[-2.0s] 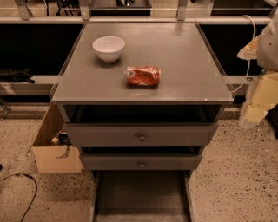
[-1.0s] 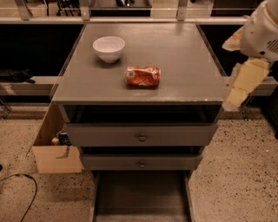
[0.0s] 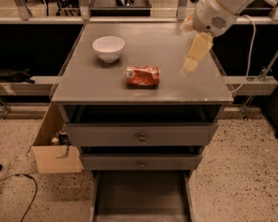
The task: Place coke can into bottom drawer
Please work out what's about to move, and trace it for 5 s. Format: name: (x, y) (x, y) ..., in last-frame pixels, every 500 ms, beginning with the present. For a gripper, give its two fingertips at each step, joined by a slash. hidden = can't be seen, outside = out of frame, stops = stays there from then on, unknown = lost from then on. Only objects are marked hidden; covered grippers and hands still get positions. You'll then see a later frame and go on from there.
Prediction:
robot gripper with yellow fingers: (185, 74)/(182, 28) (168, 74)/(166, 32) (152, 77)/(152, 38) (148, 83)/(145, 45) (147, 88)/(144, 51) (147, 91)/(144, 56) (148, 95)/(145, 62) (146, 95)/(144, 65) (144, 94)/(144, 68) (143, 93)/(143, 70) (143, 92)/(144, 71)

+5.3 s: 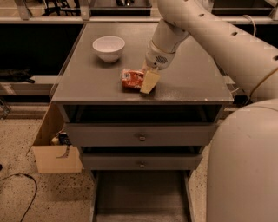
red coke can: (139, 79) (146, 72) (154, 65) (178, 69) (199, 86) (214, 110) (216, 121) (216, 131) (199, 155) (175, 175) (168, 177)
robot gripper with yellow fingers: (144, 91)/(144, 71) (152, 85)/(152, 63) (160, 78)/(160, 55) (185, 84)/(185, 59) (204, 103)/(206, 75) (218, 129)/(221, 97) (220, 141)/(223, 108) (221, 151)/(224, 118) (203, 175)/(207, 143) (178, 193)/(183, 164) (172, 195)/(176, 167)

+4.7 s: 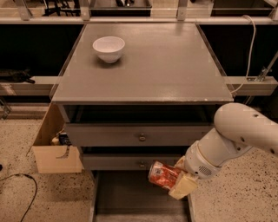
red coke can: (168, 177) (167, 178) (165, 183) (169, 190) (170, 192) (166, 189) (162, 184) (164, 183) (166, 183) (158, 185) (156, 187)
robot gripper with yellow fingers: (172, 195)/(176, 167) (170, 196)/(175, 169) (166, 200)/(171, 176) (169, 207)/(174, 184) (170, 209)/(175, 187) (166, 205)/(172, 184) (162, 199)/(168, 179) (163, 198)/(170, 178) (165, 196)/(171, 178) (158, 198)/(164, 181) (155, 199)/(161, 183)

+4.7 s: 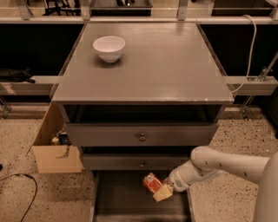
red coke can: (156, 186) (156, 188) (155, 190) (155, 191) (154, 193) (152, 195) (151, 195) (150, 195) (148, 197) (151, 199) (154, 201)
robot gripper with yellow fingers: (155, 199)/(162, 182) (154, 200)/(161, 184) (153, 200)/(160, 185) (152, 201)/(159, 187) (151, 203)/(158, 189) (149, 205)/(156, 191) (148, 205)/(155, 191) (147, 205)/(154, 191) (145, 206)/(152, 193) (147, 207)/(154, 194) (150, 209)/(157, 196)

